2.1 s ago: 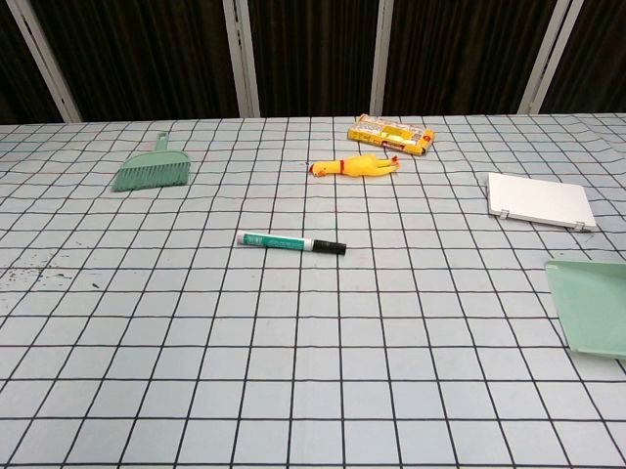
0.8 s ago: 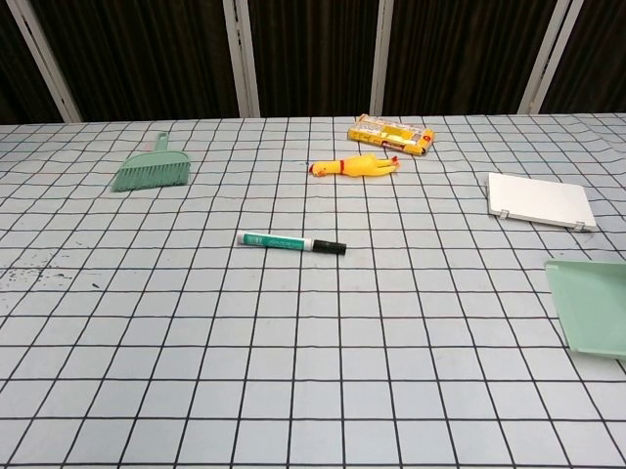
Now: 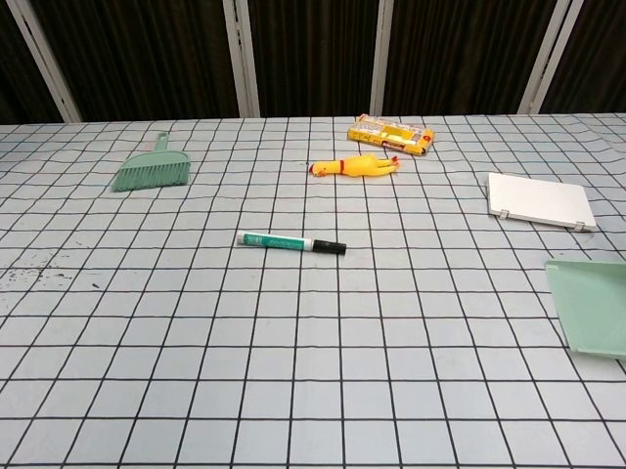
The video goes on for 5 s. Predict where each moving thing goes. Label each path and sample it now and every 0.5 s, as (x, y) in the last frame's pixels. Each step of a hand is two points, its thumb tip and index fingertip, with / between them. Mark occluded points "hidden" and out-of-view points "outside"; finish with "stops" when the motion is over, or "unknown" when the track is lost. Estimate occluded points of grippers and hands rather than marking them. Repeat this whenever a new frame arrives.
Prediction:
left robot hand: outside outside (100, 89)/(116, 46) (176, 143)/(191, 122) (251, 175)/(263, 157) (271, 208)/(281, 190) (271, 227)/(282, 208) (272, 240)/(283, 222) (272, 254)/(282, 234) (274, 252)/(282, 238) (272, 253)/(279, 240)

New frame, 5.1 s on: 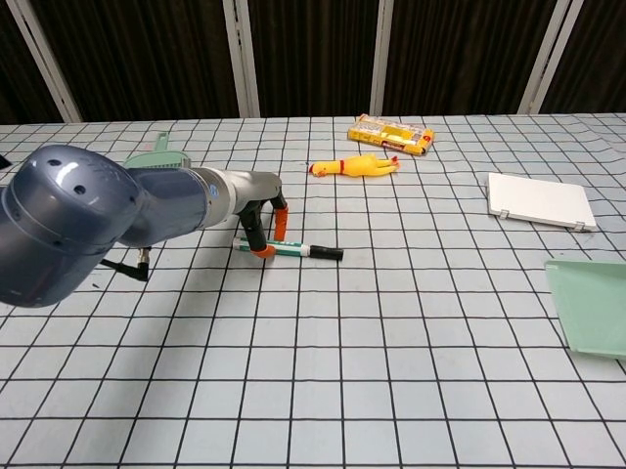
green and white marker: (275, 247) (274, 247) (274, 246) (275, 245) (279, 225) (281, 177) (299, 148) (327, 140) (332, 141) (339, 144) (343, 145)
black marker cap: (327, 253) (326, 254) (325, 254) (327, 251) (333, 228) (340, 178) (360, 147) (389, 136) (395, 137) (401, 139) (406, 141)
left robot hand: (272, 253)/(279, 240) (271, 254)/(278, 240) (271, 254)/(278, 239) (273, 252)/(280, 237) (276, 232)/(282, 217) (279, 185)/(284, 168) (297, 156)/(301, 139) (326, 149)/(328, 131) (332, 150)/(334, 132) (339, 153)/(341, 135) (343, 155)/(345, 136)
right robot hand: outside outside outside outside outside outside outside (394, 142)/(382, 75) (400, 140)/(397, 91) (410, 143)/(409, 104) (411, 145)/(412, 117)

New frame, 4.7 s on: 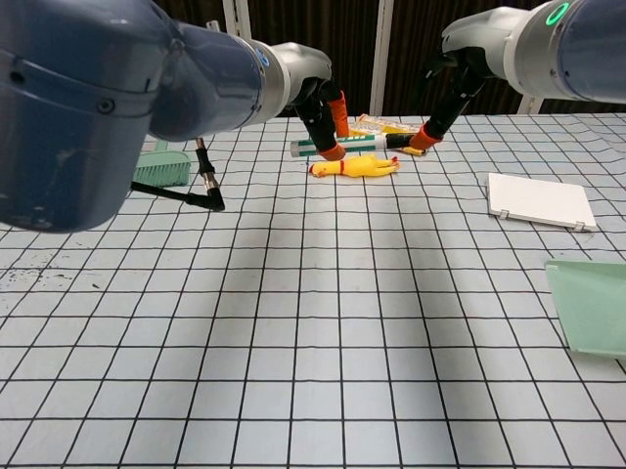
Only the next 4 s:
green and white marker: (341, 145) (344, 146) (345, 146) (347, 147) (340, 148) (313, 165) (310, 219) (313, 240) (314, 242)
black marker cap: (404, 141) (407, 142) (408, 141) (411, 143) (416, 146) (426, 166) (407, 226) (395, 250) (394, 254)
left robot hand: (341, 154)/(343, 136) (344, 155)/(345, 137) (345, 154)/(346, 137) (347, 156)/(348, 138) (338, 158)/(339, 140) (309, 168)/(313, 147) (298, 186)/(312, 152) (256, 148)/(276, 106) (74, 36)/(91, 19)
right robot hand: (413, 145)/(413, 108) (410, 146)/(411, 123) (411, 150)/(415, 131) (414, 149)/(418, 133) (420, 152)/(424, 137) (435, 168)/(437, 145) (434, 205)/(428, 139) (448, 167)/(445, 84) (585, 118)/(591, 45)

